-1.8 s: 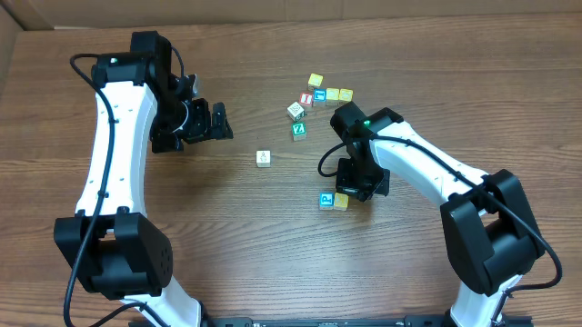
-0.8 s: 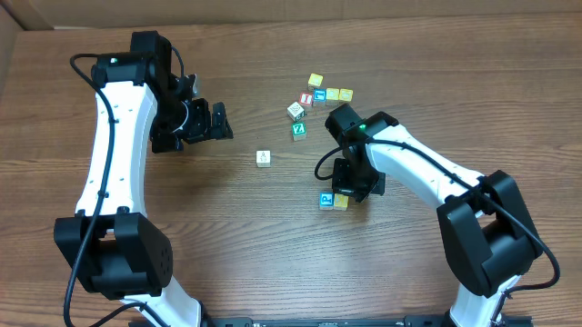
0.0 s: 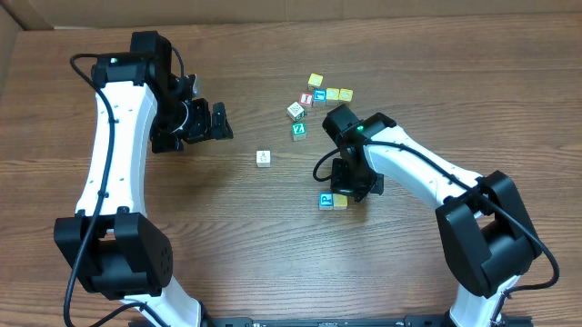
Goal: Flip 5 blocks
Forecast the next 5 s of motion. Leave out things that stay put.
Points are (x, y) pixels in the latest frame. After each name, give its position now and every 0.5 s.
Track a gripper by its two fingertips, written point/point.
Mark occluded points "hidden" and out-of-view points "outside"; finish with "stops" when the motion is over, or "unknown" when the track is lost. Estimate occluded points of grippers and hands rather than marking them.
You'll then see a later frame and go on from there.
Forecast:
robot's right gripper: (348, 195)/(348, 195) (321, 142)/(345, 143) (285, 126)/(315, 119) (287, 130)/(310, 124) (290, 131)/(308, 126) (291, 131)/(305, 127) (293, 135)/(307, 131) (289, 130)/(308, 125) (290, 133)/(309, 128) (290, 133)/(308, 128) (285, 135)/(303, 128)

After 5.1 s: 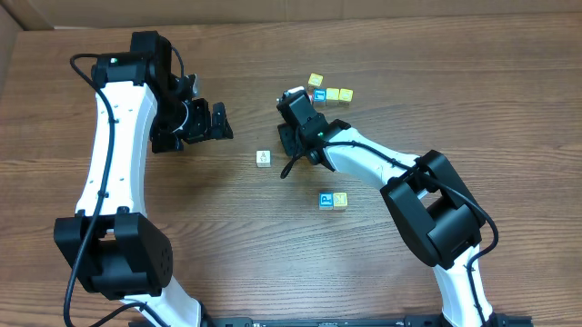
green Z block: hidden hidden hidden (298, 132) (298, 132) (298, 132) hidden hidden hidden hidden (303, 188)
robot's right gripper: (286, 133)/(304, 126) (288, 132)/(304, 125) (288, 128)/(304, 122) (281, 98)/(300, 92) (284, 115)/(303, 110) (284, 132)/(303, 126) (288, 132)/(304, 127) (290, 132)/(301, 128) (293, 135)/(303, 132) (294, 162)/(304, 160) (297, 184)/(308, 183)

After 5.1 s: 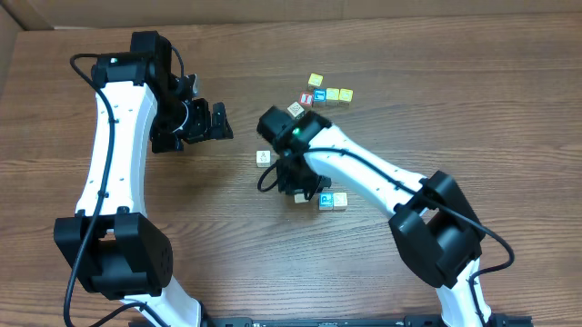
green Z block: (301, 193) (304, 198) (305, 199) (305, 202) (305, 202) (305, 202) (305, 202) (308, 202) stops
robot's right gripper: (294, 190)/(305, 189) (297, 196)/(307, 195) (295, 196)/(310, 194) (292, 192)/(309, 190) (284, 194)/(284, 194) (286, 200)/(286, 200) (293, 202)/(293, 202) (296, 202)/(296, 202) (300, 200)/(300, 200) (300, 200)/(301, 200) (293, 164)/(299, 163)

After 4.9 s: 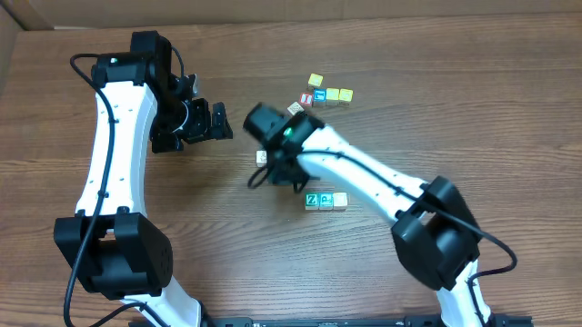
robot's left gripper: (183, 146)/(226, 136) (183, 146)/(226, 136) (183, 142)/(226, 132) (201, 124)/(242, 113) (260, 136)/(292, 133) (259, 152)/(281, 150) (255, 157)/(276, 155) (253, 155)/(271, 155) (253, 157)/(270, 157) (256, 156)/(274, 156) (258, 157)/(272, 158)
robot's right gripper: (290, 177)/(293, 177) (328, 128)/(349, 133) (305, 128)/(338, 134) (357, 111)/(396, 124) (436, 100)/(473, 123) (448, 97)/(483, 121) stops

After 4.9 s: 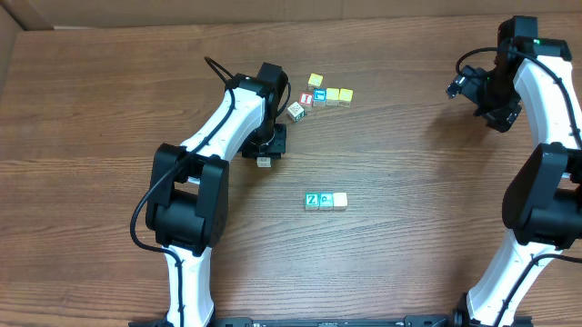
white picture block: (264, 159) (264, 159) (264, 159) (264, 159) (262, 158) (262, 159) (262, 162) (279, 173) (291, 189) (292, 197) (291, 200)
robot's left gripper: (258, 157)/(272, 157) (253, 159)/(276, 160) (251, 159)/(278, 160) (256, 164)/(275, 164) (251, 159)/(267, 158) (256, 158)/(269, 158) (258, 163)/(265, 162) (272, 168)/(282, 168) (286, 194)/(294, 194) (285, 201)/(295, 200) (285, 202)/(296, 201)

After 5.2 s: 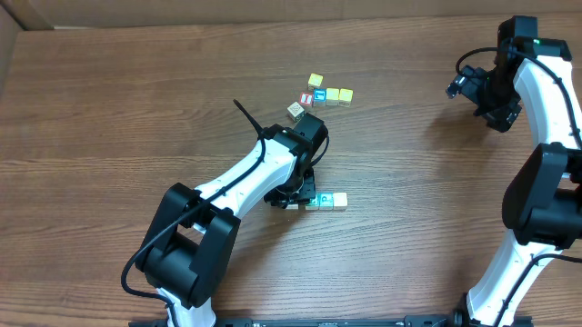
robot's left gripper: (284, 201)/(297, 200) (277, 168)/(289, 166) (277, 179)/(277, 179) (286, 190)/(286, 190) (277, 177)/(277, 177) (266, 195)/(267, 195) (280, 203)/(281, 203) (283, 201)/(283, 201) (283, 200)/(283, 200) (286, 200)/(286, 200) (269, 152)/(281, 152)

